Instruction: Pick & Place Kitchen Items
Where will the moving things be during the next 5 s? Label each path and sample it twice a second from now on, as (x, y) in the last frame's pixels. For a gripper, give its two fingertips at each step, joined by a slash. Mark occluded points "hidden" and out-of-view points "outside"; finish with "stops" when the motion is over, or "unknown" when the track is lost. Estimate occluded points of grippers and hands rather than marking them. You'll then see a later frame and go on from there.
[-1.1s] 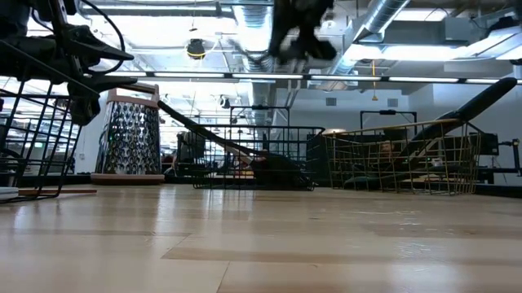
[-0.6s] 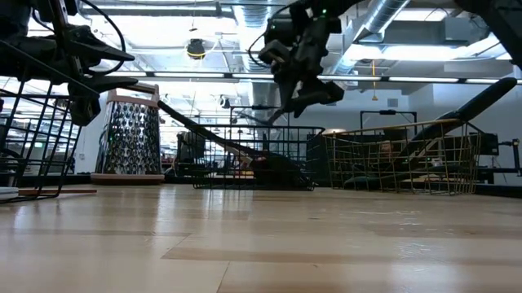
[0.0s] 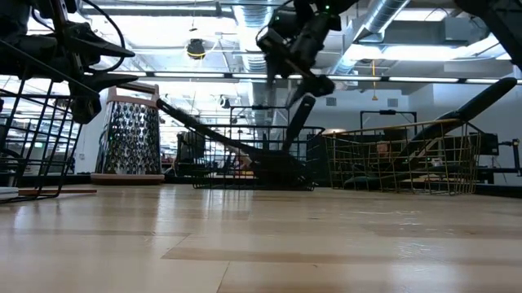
robot's left gripper: (137, 76)/(134, 57) (139, 55)/(134, 36) (139, 49)/(134, 29) (139, 48)/(134, 28) (139, 47)/(134, 27) stops
robot's right gripper: (270, 92)/(290, 107) (252, 17)/(266, 42) outside outside outside outside/(409, 21) (412, 34)/(400, 60) (411, 61)/(399, 82) stops

